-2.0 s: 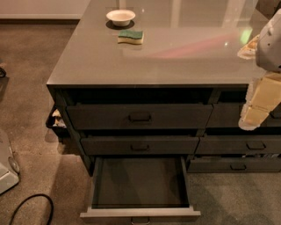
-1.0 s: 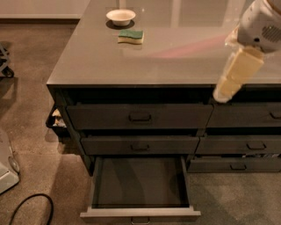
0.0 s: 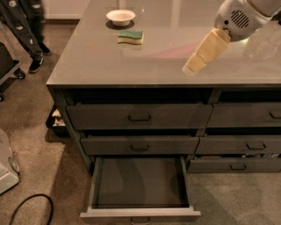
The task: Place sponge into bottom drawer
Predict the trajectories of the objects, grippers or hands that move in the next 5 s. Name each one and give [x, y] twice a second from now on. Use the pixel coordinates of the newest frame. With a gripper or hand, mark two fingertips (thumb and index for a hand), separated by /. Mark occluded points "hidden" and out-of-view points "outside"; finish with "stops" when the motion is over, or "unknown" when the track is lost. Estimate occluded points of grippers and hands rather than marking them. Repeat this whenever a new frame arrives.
metal cart with black and orange box: [4, 61] [6, 61] [7, 62] [9, 63] [11, 63] [12, 63] [14, 63] [16, 64] [17, 64] stops
robot gripper: [186, 73]/[213, 32] [165, 57]/[195, 27] [143, 42]/[177, 22] [129, 31]/[165, 18] [129, 28]/[166, 16] [133, 30]/[171, 18] [143, 33]/[179, 18] [146, 31]/[180, 16] [143, 30]/[176, 17] [136, 30]/[169, 18] [130, 31]/[164, 19]
human hand: outside outside outside outside outside [37, 21]/[32, 24] [41, 40]/[37, 44] outside outside outside outside

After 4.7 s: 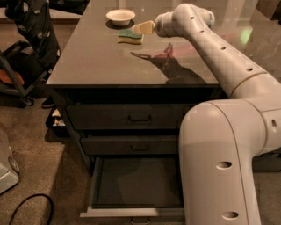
green and yellow sponge: [131, 37] [131, 37] [131, 37] [131, 37] [131, 37] [131, 37] [131, 37] [128, 37] [122, 38] [122, 38] [126, 36]
robot gripper: [133, 30]/[167, 18] [128, 32]/[162, 20] [123, 35]/[156, 21] [120, 36]/[152, 22] [120, 38]/[152, 25] [119, 39]/[151, 27] [118, 40]/[146, 29] [120, 40]/[138, 31] [122, 39]/[126, 34] [123, 39]/[126, 34] [127, 36]/[130, 31]

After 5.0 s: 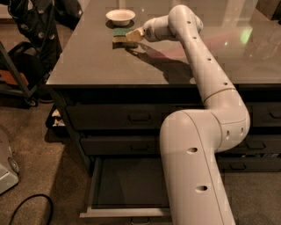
green and yellow sponge: [126, 36] [129, 34] [132, 36] [133, 39] [132, 42] [136, 54] [139, 65] [140, 89] [137, 129] [134, 155] [127, 163]
robot gripper: [127, 36]/[130, 31] [131, 35]/[135, 30] [135, 36]/[138, 31] [137, 39]/[140, 34] [137, 43]/[140, 37] [140, 55]/[145, 47] [144, 66]/[150, 57] [144, 91]/[151, 80] [141, 129]/[148, 120] [138, 155]/[143, 147] [131, 162]/[136, 156]

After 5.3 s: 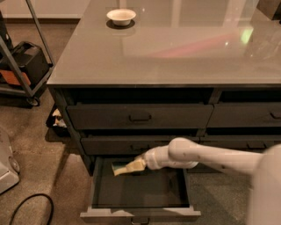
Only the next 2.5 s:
green and yellow sponge: [123, 168] [118, 181] [114, 189] [111, 193] stops
robot gripper: [127, 167]/[131, 161] [121, 180]/[124, 175] [116, 189]/[119, 184] [113, 193]/[116, 188] stops

